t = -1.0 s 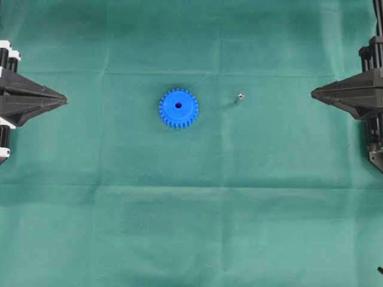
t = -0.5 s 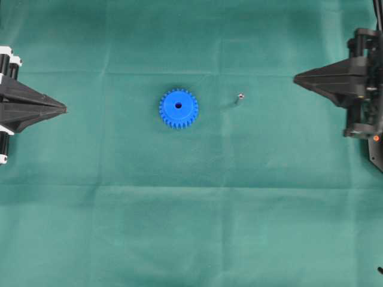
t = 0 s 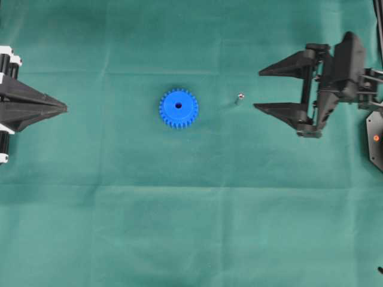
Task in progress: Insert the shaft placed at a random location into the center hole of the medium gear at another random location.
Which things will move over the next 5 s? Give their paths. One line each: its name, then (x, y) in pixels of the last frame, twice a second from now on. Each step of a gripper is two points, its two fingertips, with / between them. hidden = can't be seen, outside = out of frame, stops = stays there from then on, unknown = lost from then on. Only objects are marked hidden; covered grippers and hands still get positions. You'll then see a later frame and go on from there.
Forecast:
small metal shaft: (239, 99) (239, 99) (239, 98) (239, 98) (241, 95) (245, 90) (219, 91) (193, 93) (179, 93) (178, 95) (176, 96)
right gripper: (259, 74)/(253, 105) (244, 80)/(237, 108) (240, 86)/(236, 103) (236, 91)/(234, 99) (237, 89)/(235, 96) (240, 83)/(237, 91) (215, 85)/(212, 93) (189, 87)/(187, 95) (174, 88)/(172, 96) (173, 90)/(170, 98) (172, 91)/(170, 99)

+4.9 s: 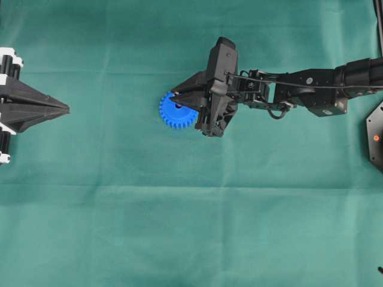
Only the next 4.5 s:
small metal shaft: (176, 96) (177, 96) (178, 93) (174, 95) (174, 96) (175, 97) (175, 99) (177, 101) (180, 105) (181, 106)
right gripper: (171, 91)/(169, 99) (173, 90)/(171, 98) (173, 88)/(171, 96) (170, 89)/(168, 97) (169, 90)/(167, 98) (170, 91)/(168, 99) (170, 93)/(168, 101) (172, 96)/(170, 104) (176, 98)/(173, 107) (178, 92)/(173, 118)

